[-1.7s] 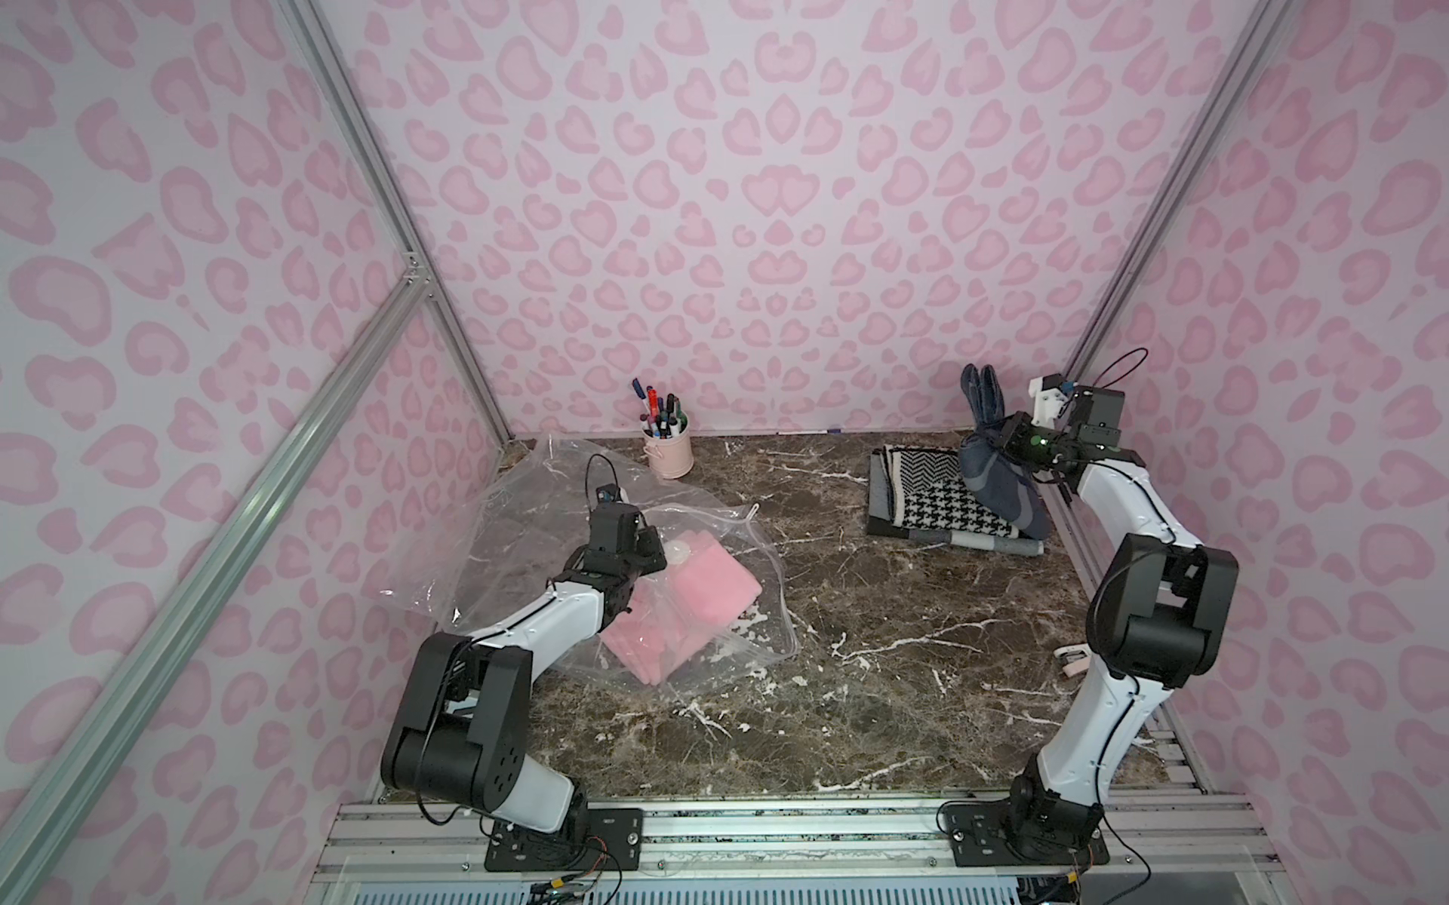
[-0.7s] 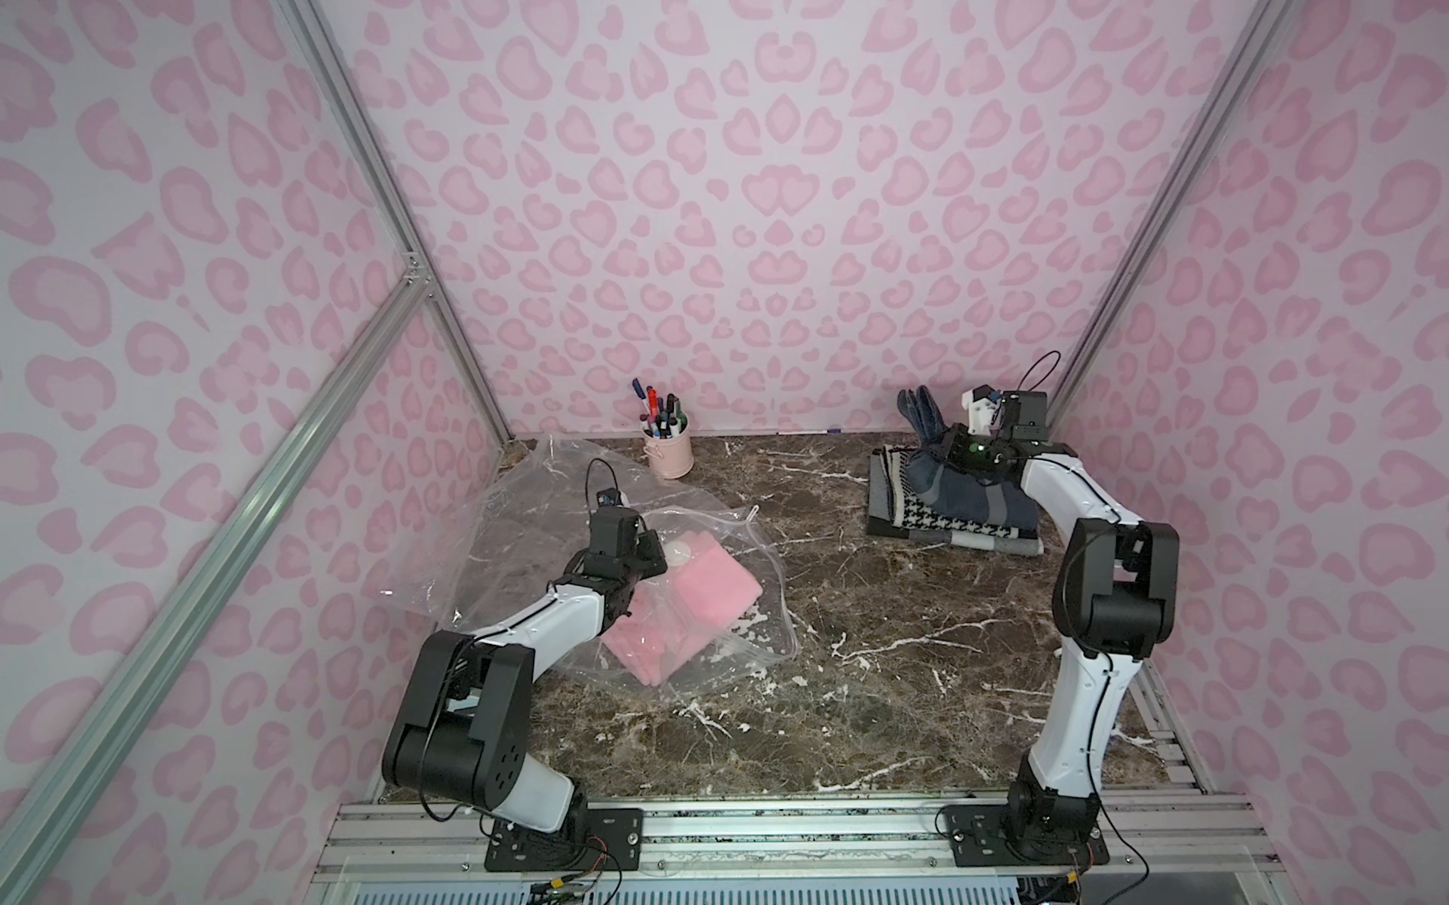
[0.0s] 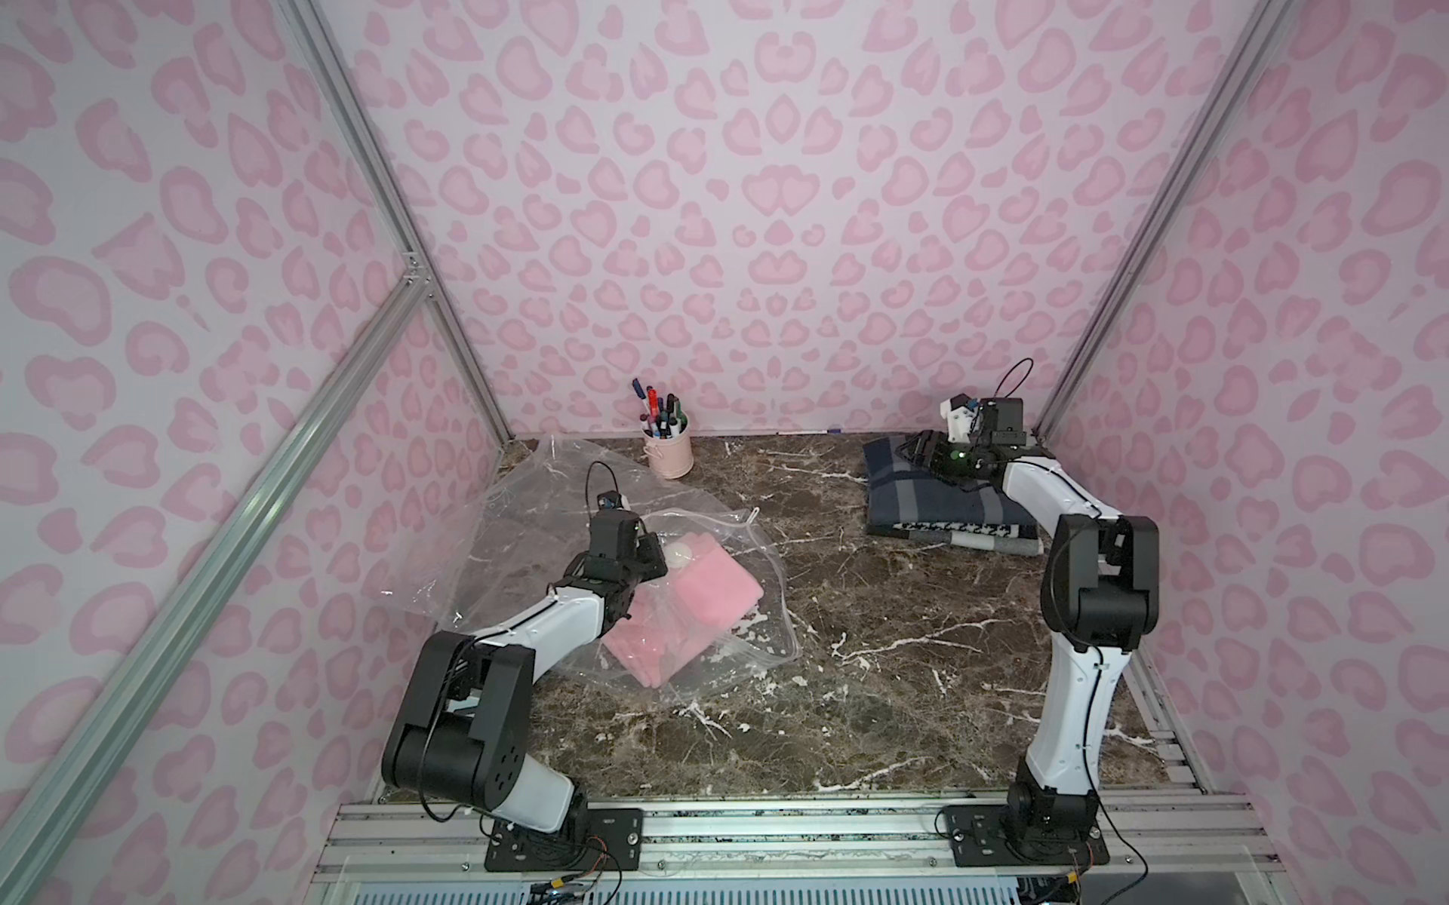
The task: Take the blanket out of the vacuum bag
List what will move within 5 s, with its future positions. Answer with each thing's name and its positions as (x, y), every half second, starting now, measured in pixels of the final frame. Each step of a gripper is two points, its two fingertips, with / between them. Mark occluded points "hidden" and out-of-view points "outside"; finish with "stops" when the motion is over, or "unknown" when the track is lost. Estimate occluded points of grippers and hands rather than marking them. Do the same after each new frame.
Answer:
robot's left gripper: (647, 547)/(649, 547) (649, 551)/(650, 551) (652, 550)/(653, 550) (652, 546)/(653, 546) (653, 548)/(655, 547) (655, 550)/(657, 550) (654, 545)/(656, 544) (665, 500)/(667, 500) (672, 488)/(673, 488) (670, 504)/(671, 504) (669, 504)/(671, 504)
robot's right gripper: (898, 450)/(918, 461) (974, 445)/(1001, 458) (1006, 496)/(1034, 512) (1015, 515)/(1017, 516) (1014, 530)/(1015, 531) (1001, 440)/(1030, 452) (971, 464)/(990, 479) (976, 412)/(998, 424) (891, 498)/(915, 504) (792, 587)/(817, 587) (738, 603)/(767, 610)

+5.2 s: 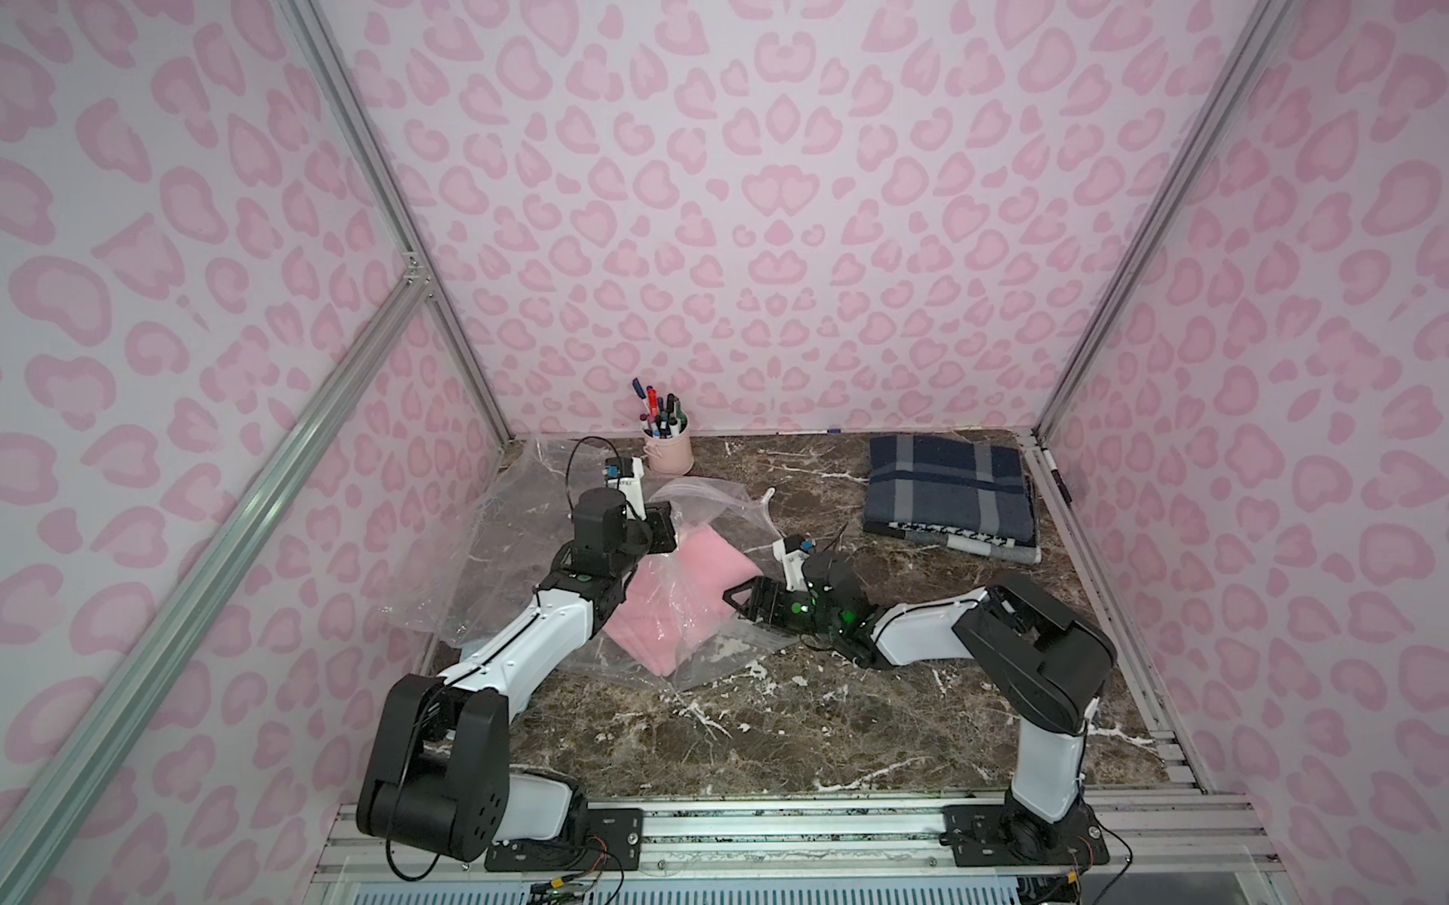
pink blanket: (681, 597) (681, 600) (675, 597) (675, 601) (675, 600) (690, 602) (741, 583) (814, 585) (855, 609) (876, 637) (881, 654)
robot's left gripper: (669, 505)/(671, 505) (667, 509)/(669, 509) (671, 518)/(672, 517) (677, 519)/(678, 519) (670, 523)/(672, 523) (660, 528)/(662, 528) (653, 534)/(655, 533) (655, 539)/(657, 539) (655, 536)/(657, 536) (628, 524)/(630, 523) (638, 498)/(640, 498)
robot's right gripper: (725, 596)/(752, 606) (713, 598)/(741, 614) (699, 578)/(723, 596) (716, 590)/(717, 591) (710, 576)/(711, 577) (730, 568)/(732, 569) (769, 555)/(771, 556) (859, 577)/(862, 577) (913, 617)/(915, 619) (934, 645)/(935, 647) (926, 669)/(950, 686)

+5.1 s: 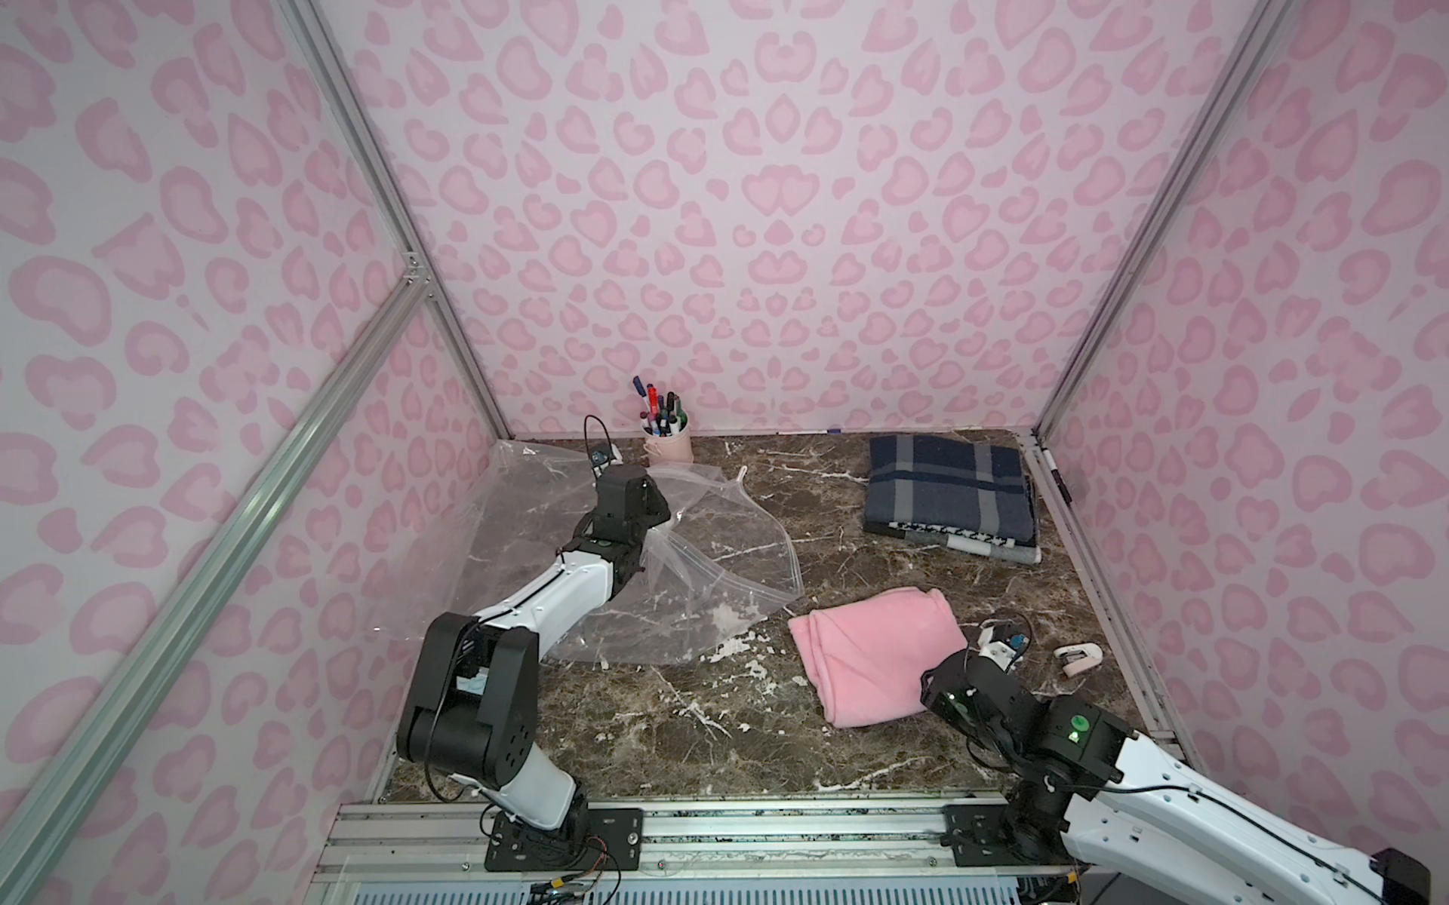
pink blanket: (881, 656) (881, 656) (881, 656) (880, 656) (879, 656) (865, 653) (856, 657) (863, 667) (877, 673) (882, 640) (923, 574)
clear plastic vacuum bag: (609, 559) (613, 555) (614, 554) (615, 558) (617, 562) (618, 563) (618, 565) (619, 566) (620, 566) (624, 564) (637, 570)
robot's left gripper: (639, 490)/(641, 489) (638, 479)/(640, 478) (646, 483)/(647, 482) (654, 495)/(655, 494) (666, 518)/(667, 518) (663, 519)/(664, 519) (661, 516)/(663, 516) (662, 520)/(663, 520) (663, 520)/(664, 520) (675, 519)/(677, 519) (705, 520)/(710, 519)
robot's right gripper: (924, 676)/(951, 695) (876, 648)/(927, 659) (806, 662)/(854, 638) (809, 670)/(855, 642) (799, 683)/(844, 655) (801, 672)/(827, 660) (815, 660)/(819, 659) (817, 695)/(821, 694) (826, 666)/(829, 666) (847, 622)/(851, 622) (904, 555)/(908, 556)

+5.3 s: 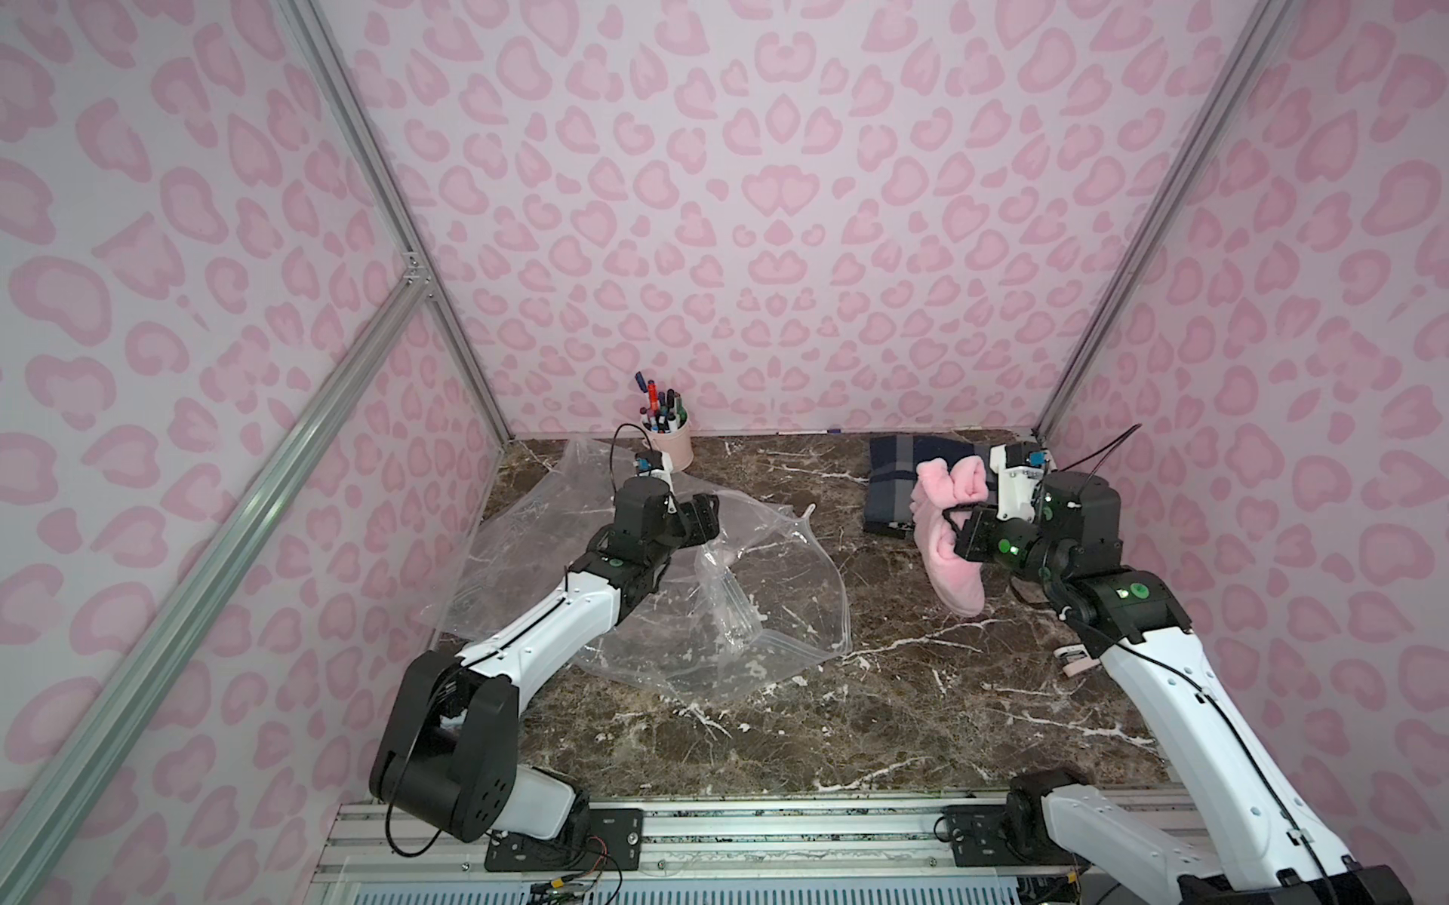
pink blanket: (951, 529) (1030, 500) (1062, 468) (1057, 443) (1032, 449) (1007, 455) (1001, 453) (995, 451) (978, 462) (964, 471) (960, 470)
robot's left gripper: (680, 508)/(717, 500) (672, 484)/(716, 478) (634, 487)/(683, 480) (680, 460)/(727, 469) (723, 507)/(753, 528) (721, 508)/(752, 529) stops
robot's right gripper: (945, 509)/(949, 510) (1021, 475)/(1025, 476) (1054, 442)/(1059, 443) (1048, 415)/(1052, 416) (993, 422)/(997, 422) (987, 421)/(991, 422) (1057, 412)/(1062, 413) (977, 414)/(982, 415) (954, 429)/(958, 430) (938, 445)/(941, 446) (930, 447)/(934, 448)

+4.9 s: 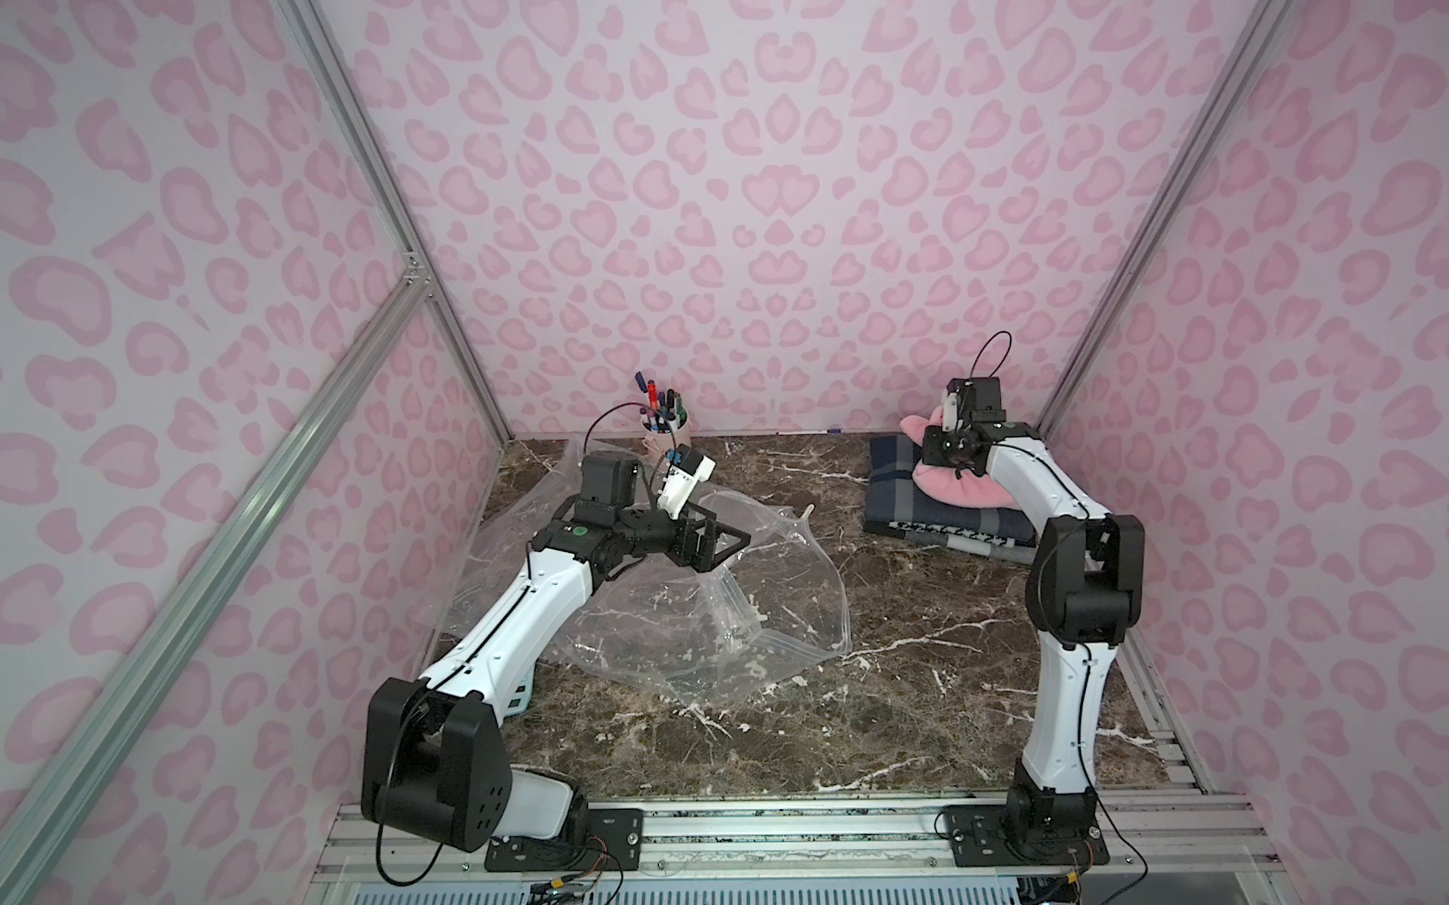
robot's left gripper: (717, 518)/(748, 540) (717, 519)/(748, 541) (718, 520)/(749, 542) (719, 523)/(750, 543) (720, 525)/(750, 545) (720, 526)/(750, 545) (721, 527)/(750, 546) (722, 528)/(751, 546) (720, 525)/(751, 543) (659, 514)/(709, 525) (580, 560)/(640, 555)
robot's right gripper: (932, 448)/(936, 448) (913, 445)/(917, 445) (890, 446)/(920, 448) (865, 459)/(893, 463) (861, 426)/(887, 428) (864, 424)/(887, 429) (899, 397)/(925, 402) (951, 475)/(977, 487) (962, 446)/(991, 455) (943, 526)/(977, 527) (957, 588)/(1013, 588)

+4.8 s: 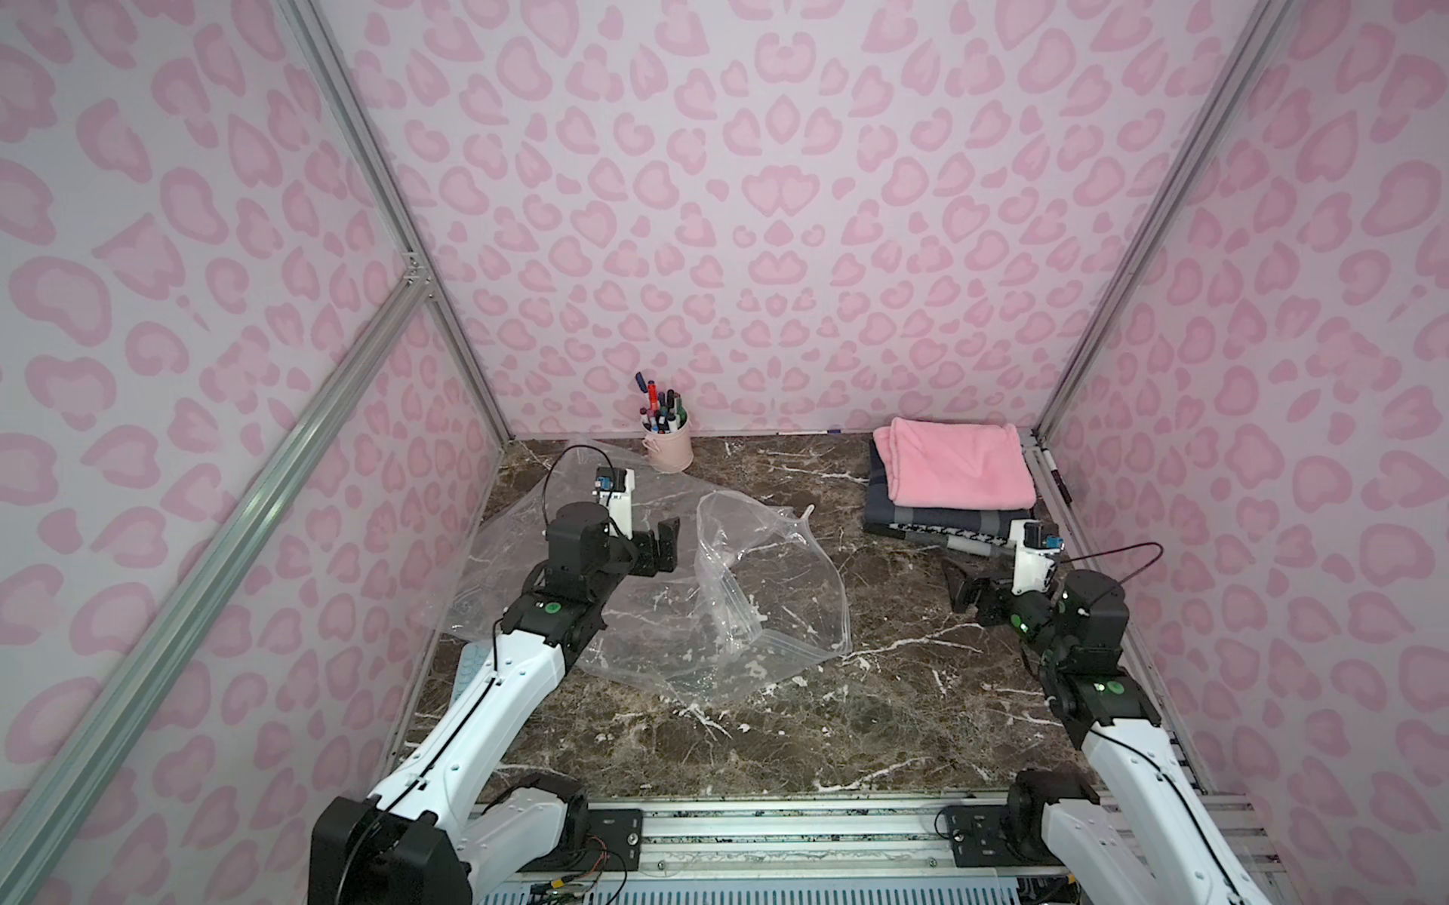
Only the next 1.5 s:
robot's left gripper: (621, 517)/(678, 522) (554, 582)/(613, 570) (576, 559)/(632, 563) (586, 551)/(641, 560)
robot's right gripper: (945, 560)/(997, 557) (979, 585)/(1041, 587) (979, 585)/(1040, 593) (960, 552)/(1019, 554)

